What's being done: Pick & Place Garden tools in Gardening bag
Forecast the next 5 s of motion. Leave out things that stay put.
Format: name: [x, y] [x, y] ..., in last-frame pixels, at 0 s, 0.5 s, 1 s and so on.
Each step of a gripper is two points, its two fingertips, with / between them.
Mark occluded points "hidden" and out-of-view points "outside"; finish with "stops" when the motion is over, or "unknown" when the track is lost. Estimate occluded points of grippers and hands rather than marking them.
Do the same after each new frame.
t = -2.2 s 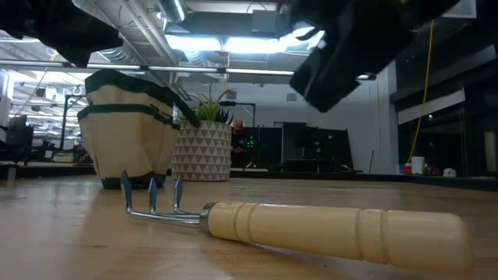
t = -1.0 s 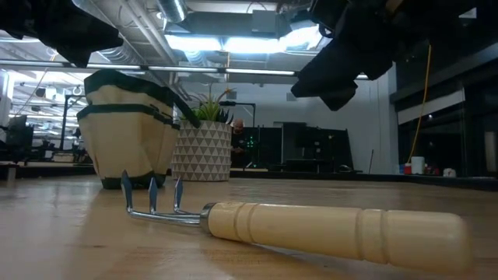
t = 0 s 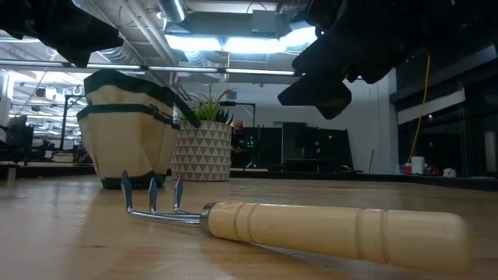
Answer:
robot's right gripper: [295, 70]/[281, 101] [301, 71]/[282, 104] [285, 22]/[265, 64] [287, 26]/[266, 67] [301, 30]/[272, 69] [277, 94]/[246, 112] [279, 129]/[250, 142] [259, 145]/[250, 163] [265, 119]/[251, 142] [341, 88]/[279, 112] [266, 138]/[252, 142]

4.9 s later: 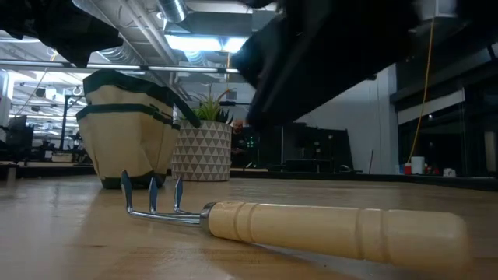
hand rake with wooden handle: [305, 228] [305, 228] [305, 228] [270, 217] [241, 208] [231, 206] [222, 204] [218, 203] [218, 203] [217, 204] [237, 205]
robot's right gripper: [272, 121]/[257, 127] [251, 138]/[231, 142] [262, 210]/[246, 212] [287, 218]/[278, 220] [274, 162]/[268, 166] [346, 185]/[336, 188] [219, 94]/[215, 100] [164, 74]/[164, 95] [126, 159]/[149, 167] [161, 184]/[186, 184] [181, 210]/[202, 203]

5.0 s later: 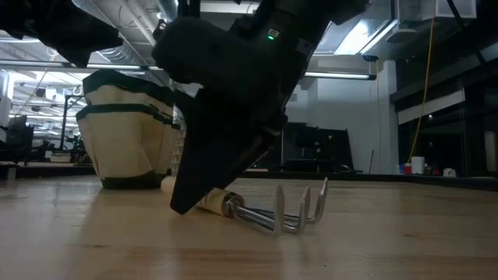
hand rake with wooden handle: [237, 205] [227, 201] [217, 197] [213, 196] [231, 178] [271, 141] [244, 91] [201, 52] [173, 25] [148, 28] [138, 48]
robot's right gripper: [181, 210]/[202, 203] [186, 207]/[194, 202] [188, 205]/[193, 203] [183, 204]/[189, 202] [207, 175]/[210, 174] [254, 151]/[255, 150] [232, 96]/[235, 97] [176, 47]/[181, 50] [155, 3]/[159, 8] [131, 0]/[136, 6] [127, 21]/[131, 27]

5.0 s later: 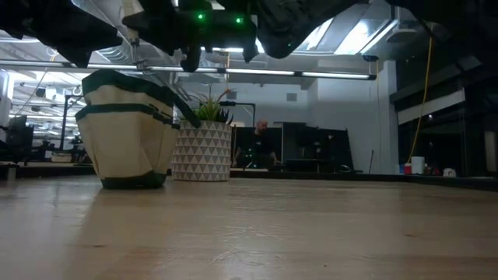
robot's right gripper: [127, 21]/[131, 27] [130, 35]/[135, 41] [136, 55]/[144, 62] [130, 50]/[145, 64] [135, 44]/[150, 59] [178, 19]/[188, 34] [292, 66]/[282, 76] [385, 154]/[366, 155] [366, 150]/[347, 158] [341, 128]/[327, 139] [341, 131]/[326, 140]

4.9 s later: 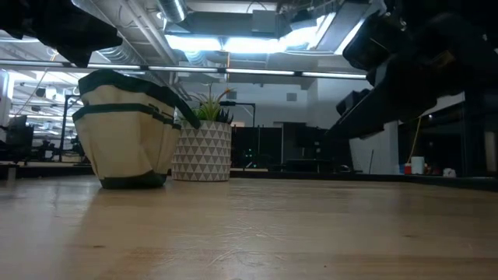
robot's right gripper: [341, 130]/[327, 140] [340, 132]/[325, 140] [341, 132]/[325, 140] [339, 129]/[327, 141] [326, 126]/[318, 136] [314, 110]/[304, 118] [317, 125]/[306, 128] [321, 122]/[307, 127] [304, 89]/[292, 97] stops

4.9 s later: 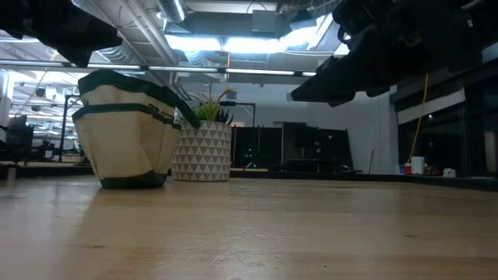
robot's left gripper: [120, 41]/[116, 34] [121, 36]/[116, 28] [120, 32]/[116, 23] outside outside outside outside outside outside outside outside

